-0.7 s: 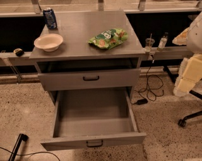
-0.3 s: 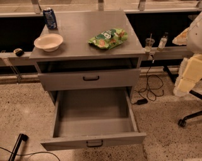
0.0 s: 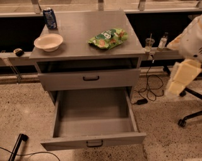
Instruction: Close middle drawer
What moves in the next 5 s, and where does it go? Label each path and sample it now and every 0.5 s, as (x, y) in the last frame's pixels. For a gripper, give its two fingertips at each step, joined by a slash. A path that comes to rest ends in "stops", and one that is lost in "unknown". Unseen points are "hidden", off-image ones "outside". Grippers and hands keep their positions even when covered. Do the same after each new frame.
robot gripper: (167, 47)/(169, 96) (146, 72)/(145, 115) (135, 84)/(137, 125) (127, 89)/(131, 130) (112, 97)/(114, 135) (110, 98)/(112, 137) (110, 99)/(113, 138) (113, 115)/(116, 141) (116, 132)/(118, 143) (119, 144)/(120, 147) (120, 146)/(121, 148)

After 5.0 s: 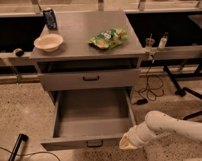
grey drawer with black handle: (94, 119) (94, 119) (94, 118) (94, 117) (94, 115) (93, 112) (93, 108) (93, 106) (93, 104) (93, 100) (92, 97)
robot gripper: (120, 146)/(121, 148) (118, 144)/(119, 147) (116, 142)/(117, 145) (114, 140)/(115, 142) (112, 136)/(113, 138) (111, 132)/(111, 133) (112, 126)/(112, 128) (113, 122)/(113, 124) (112, 119)/(113, 121) (112, 113)/(112, 115) (110, 107)/(110, 109)

